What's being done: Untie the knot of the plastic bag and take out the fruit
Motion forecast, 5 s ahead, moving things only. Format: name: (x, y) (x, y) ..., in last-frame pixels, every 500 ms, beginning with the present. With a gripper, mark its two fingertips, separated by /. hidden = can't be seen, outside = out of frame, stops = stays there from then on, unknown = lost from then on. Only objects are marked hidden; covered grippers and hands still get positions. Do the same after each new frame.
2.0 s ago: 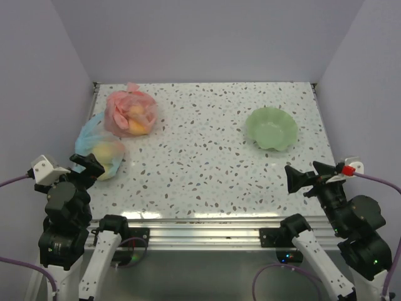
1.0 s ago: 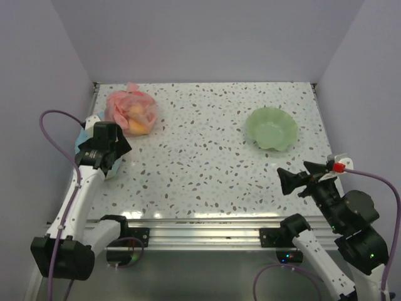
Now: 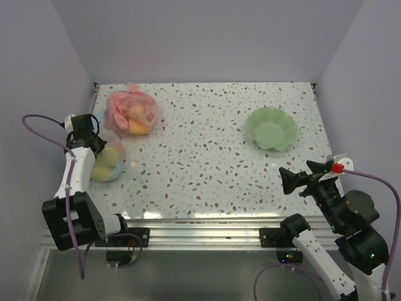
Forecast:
light blue plastic bag: (103, 150) (127, 151) (187, 144) (206, 162) (207, 172) (206, 175) (202, 176) (202, 179) (200, 178) (196, 170) (196, 171)
peach: (117, 149) (142, 157) (204, 143) (211, 170) (210, 183) (209, 186) hidden (219, 185) (217, 186) (213, 182) (212, 185)
yellow pear: (108, 157) (128, 161) (177, 154) (195, 171) hidden (187, 179) (185, 179) hidden hidden (169, 159) (176, 156)
orange: hidden hidden (189, 152) hidden hidden hidden hidden hidden hidden (193, 178) (195, 178)
yellow banana: (101, 172) (112, 170) (161, 154) (180, 167) hidden hidden (191, 192) (187, 191) (184, 188) (177, 179) (174, 179)
robot's left gripper: (97, 148)/(97, 148) (118, 141)/(118, 141) (185, 130)/(185, 130) (202, 171)/(202, 171) (196, 183)/(196, 183) (191, 185)/(191, 185) (185, 185)/(185, 185) (184, 183)/(184, 183) (179, 179)/(179, 179) (163, 168)/(163, 168) (159, 158)/(177, 160)
robot's right gripper: (280, 166)/(306, 159) (276, 167)/(300, 159) (265, 166)/(287, 157) (238, 168)/(257, 161) (215, 168)/(229, 160) (207, 169)/(217, 159) (208, 173)/(215, 159) (198, 179)/(202, 170) (198, 172)/(198, 172) (225, 159)/(225, 159) (224, 164)/(224, 164)

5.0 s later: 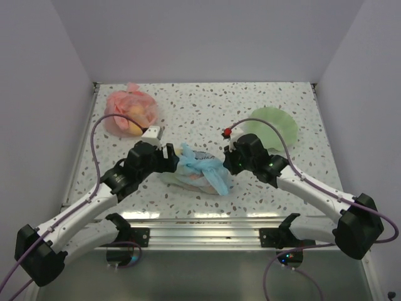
light blue plastic bag: (196, 171) (195, 173) (194, 176) (195, 177) (196, 177) (195, 173) (191, 163) (190, 150) (187, 156) (187, 161) (190, 161)
peach: (212, 186) hidden hidden hidden hidden hidden (202, 182) (197, 173) (202, 171) (199, 169) (204, 170)
yellow pear: (177, 156) hidden hidden hidden hidden hidden (170, 172) (168, 163) (169, 170) hidden hidden
orange: (195, 177) (195, 179) (195, 181) (196, 184) (197, 184) (194, 183) (188, 180) (184, 170) (190, 171) stops
yellow banana: (174, 179) (173, 181) (174, 183) (175, 183) (175, 183) (174, 181) (171, 176) (169, 167) (166, 173) (165, 175) (164, 177)
robot's left gripper: (160, 156)/(178, 158) (175, 159)/(190, 168) (182, 165)/(183, 167) (184, 164)/(184, 164) (184, 163)/(184, 164) (180, 160)/(180, 160) (155, 148)/(156, 149) (160, 130)/(160, 130) (163, 154)/(164, 155) (161, 162)/(162, 162) (151, 162)/(155, 162)
robot's right gripper: (224, 164)/(224, 164) (223, 166)/(223, 166) (220, 166)/(220, 166) (202, 165)/(209, 154) (199, 174)/(203, 165) (205, 169)/(205, 169) (230, 146)/(230, 146) (227, 136)/(230, 135) (196, 137)/(216, 126) (202, 138)/(224, 134) (235, 140)/(235, 140)

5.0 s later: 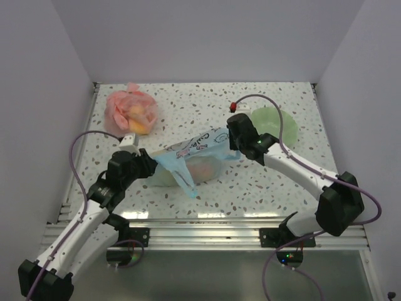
light blue plastic bag: (190, 161) (184, 161) (185, 161) (185, 161) (185, 161) (186, 159) (186, 151) (187, 143) (194, 138) (191, 141) (189, 145)
peach: (204, 170) (204, 169) (204, 169) (204, 169) (204, 169) (204, 169) (201, 168) (199, 166) (213, 156) (205, 162) (205, 164)
yellow pear: hidden hidden hidden hidden hidden hidden hidden (165, 154) (183, 142) (176, 147) (177, 150)
orange: (191, 170) (191, 170) (191, 170) (191, 170) (191, 170) (190, 169) (187, 166) (183, 163) (198, 151) (190, 158) (190, 159)
yellow banana: (164, 177) (163, 177) (163, 177) (163, 177) (163, 177) (163, 175) (163, 168) (163, 160) (180, 152) (171, 156) (170, 158)
robot's left gripper: (149, 162)/(156, 161) (148, 124)/(170, 126) (170, 136)/(191, 145) (164, 146)/(183, 155) (156, 142)/(174, 148) (160, 149)/(180, 156) (148, 145)/(159, 146) (137, 127)/(146, 126) (143, 145)/(143, 145) (135, 123)/(137, 122) (127, 110)/(151, 113)
robot's right gripper: (234, 139)/(234, 139) (219, 130)/(219, 130) (218, 127)/(218, 127) (218, 128)/(218, 128) (219, 128)/(219, 128) (220, 131)/(220, 131) (224, 136)/(224, 136) (234, 116)/(234, 116) (247, 117)/(247, 117) (244, 115)/(244, 115) (237, 118)/(237, 118)

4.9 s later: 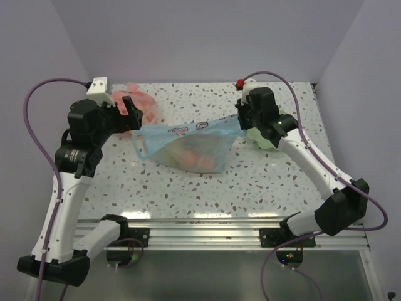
light blue plastic bag: (189, 144) (190, 145) (190, 145) (191, 145) (191, 144) (189, 142) (184, 142) (184, 147) (185, 148) (186, 150) (185, 154)
yellow pear: (177, 150) (177, 150) (177, 150) (177, 150) (176, 149) (174, 147) (168, 144) (168, 145) stops
robot's left gripper: (117, 113)/(142, 112) (170, 118)/(190, 132) (183, 119)/(201, 134) (180, 115)/(198, 128) (166, 116)/(184, 125) (149, 127)/(153, 127) (155, 138)/(155, 138) (159, 141)/(159, 141) (160, 141)/(160, 141) (160, 140)/(160, 140) (151, 141)/(151, 141)
robot's right gripper: (239, 118)/(239, 118) (235, 118)/(235, 118) (235, 116)/(235, 116) (235, 116)/(235, 116) (235, 118)/(235, 118) (234, 121)/(234, 121) (226, 110)/(241, 106) (184, 132)/(194, 117) (180, 156)/(186, 140) (187, 162)/(187, 162) (196, 197)/(196, 197)

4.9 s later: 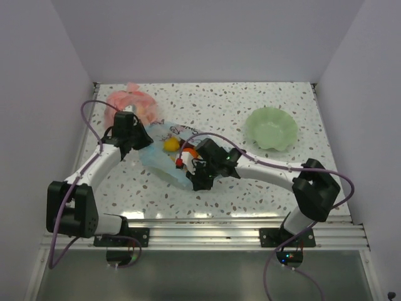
light blue plastic bag: (185, 154) (184, 160) (184, 166) (189, 167) (187, 163) (189, 157) (189, 157) (190, 158) stops
peach: hidden hidden (200, 170) (203, 168) (202, 161) (199, 155) stops
yellow pear: (171, 145) (170, 157) (169, 165) stops
orange: (189, 156) (190, 161) (188, 163) (187, 161) (185, 158) (182, 154) stops
yellow banana: (177, 159) (176, 152) (178, 149) (179, 149) (181, 148) (184, 144) stops
robot's left gripper: (152, 141)/(152, 141) (152, 145)/(152, 145) (149, 147)/(149, 147) (156, 159)/(156, 159) (161, 159)/(161, 159) (156, 152)/(156, 152) (154, 152)/(154, 152) (156, 158)/(156, 158) (156, 157)/(156, 157) (156, 153)/(156, 153) (156, 154)/(156, 154)
robot's right gripper: (194, 189)/(194, 189) (196, 207)/(199, 195) (182, 165)/(193, 150) (226, 159)/(227, 159) (221, 151)/(222, 151) (214, 127)/(230, 123) (207, 131)/(219, 126) (224, 162)/(232, 161) (200, 149)/(216, 140) (190, 162)/(206, 150) (192, 160)/(204, 151)

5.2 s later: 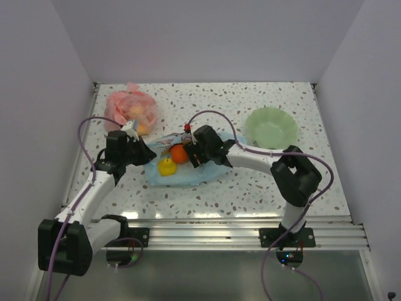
peach: (197, 156) (189, 138) hidden (264, 127) (261, 131) stops
yellow pear: (167, 167) (167, 167) (167, 167) (167, 167) (167, 167) (167, 167) (167, 167) (166, 167) (167, 168) (178, 161) (200, 126)
robot's right gripper: (192, 160)/(204, 151) (187, 146)/(199, 134) (248, 108)/(264, 109) (256, 124)/(271, 128) (251, 122)/(270, 127) (203, 127)/(222, 119) (172, 166)/(184, 154) (161, 171)/(173, 160) (161, 166)/(167, 161) (172, 161)/(178, 154) (210, 115)/(219, 110)

